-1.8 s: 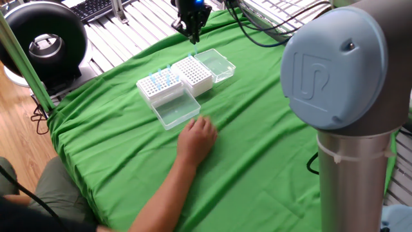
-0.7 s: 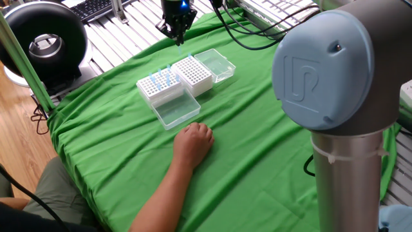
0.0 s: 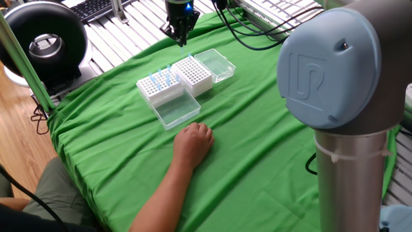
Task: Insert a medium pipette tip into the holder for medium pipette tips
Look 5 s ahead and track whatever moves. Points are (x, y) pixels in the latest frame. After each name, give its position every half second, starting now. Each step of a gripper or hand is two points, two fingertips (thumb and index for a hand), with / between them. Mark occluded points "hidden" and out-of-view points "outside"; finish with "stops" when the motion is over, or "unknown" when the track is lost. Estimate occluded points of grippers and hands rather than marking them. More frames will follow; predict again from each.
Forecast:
gripper: (181, 45)/(181, 45) (182, 47)/(182, 47) (183, 48)/(183, 48) (183, 49)/(183, 49) (182, 50)/(184, 49) (179, 52)/(184, 49) (177, 54)/(183, 50) (166, 57)/(172, 54) (150, 62)/(157, 59) (142, 67)/(150, 65) (143, 72)/(150, 70)

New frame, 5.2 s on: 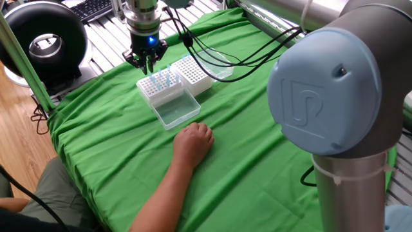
blue pipette tip: (151, 77) (151, 77) (151, 77) (151, 77) (151, 77) (153, 79) (153, 73) (155, 68) (162, 58) (170, 47) (176, 39)
human hand: (186, 128)/(194, 122) (186, 128)/(194, 122) (186, 128)/(194, 122) (186, 128)/(194, 122) (185, 128)/(194, 122) (175, 130)/(182, 114) stops
gripper: (144, 73)/(151, 71) (147, 76)/(154, 73) (147, 76)/(154, 73) (147, 76)/(152, 74) (148, 76)/(151, 75) (152, 75)/(152, 75) (153, 72)/(153, 72) (151, 63)/(152, 63) (153, 51)/(154, 51) (165, 36)/(165, 35) (173, 32)/(173, 32)

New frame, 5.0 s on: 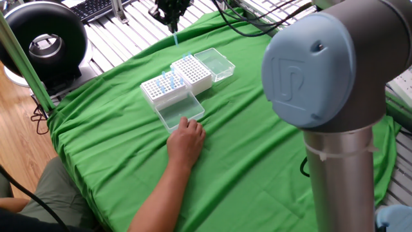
blue pipette tip: (176, 39) (176, 42) (177, 46) (177, 49) (179, 52) (180, 54) (180, 54) (179, 55) (178, 55) (179, 57) (180, 59)
gripper: (173, 32)/(173, 32) (174, 36)/(174, 35) (173, 39)/(173, 39) (173, 43)/(174, 43) (174, 47)/(175, 47) (177, 48)/(177, 48) (177, 48)/(177, 47) (176, 48)/(177, 48) (176, 49)/(176, 48) (174, 52)/(178, 50) (174, 55)/(179, 52)

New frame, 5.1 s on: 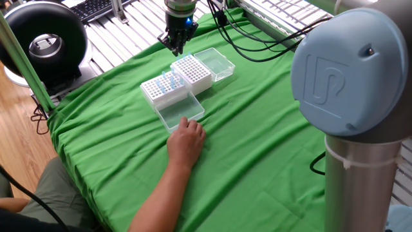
gripper: (174, 55)/(179, 52) (174, 58)/(179, 55) (165, 62)/(171, 59) (153, 72)/(161, 69) (150, 82)/(159, 79) (152, 85)/(161, 81) (153, 84)/(162, 80) (154, 83)/(162, 80) (154, 84)/(162, 81) (155, 85)/(161, 82) (157, 85)/(160, 84)

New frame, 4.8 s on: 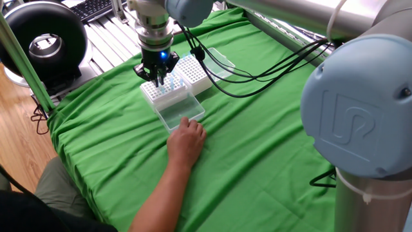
blue pipette tip: (159, 84) (160, 85) (160, 83) (158, 77) (156, 66) (158, 53) (164, 42) (168, 40) (170, 45) (172, 51) (174, 54)
gripper: (156, 85)/(161, 83) (160, 85)/(160, 84) (160, 80)/(160, 80) (157, 73)/(158, 72) (153, 62)/(154, 62) (156, 49)/(156, 48) (162, 36)/(163, 36) (167, 34)/(167, 34) (168, 39)/(168, 39) (171, 45)/(171, 45) (172, 48)/(172, 48)

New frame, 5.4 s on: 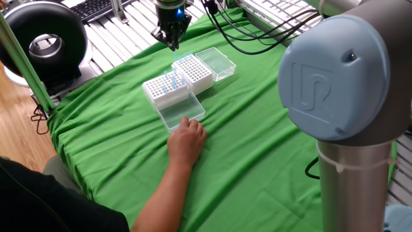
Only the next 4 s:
gripper: (173, 49)/(174, 49) (175, 50)/(175, 50) (175, 51)/(176, 50) (175, 51)/(175, 51) (172, 56)/(178, 53) (173, 58)/(179, 55) (168, 61)/(173, 58) (160, 69)/(167, 65) (160, 73)/(167, 70)

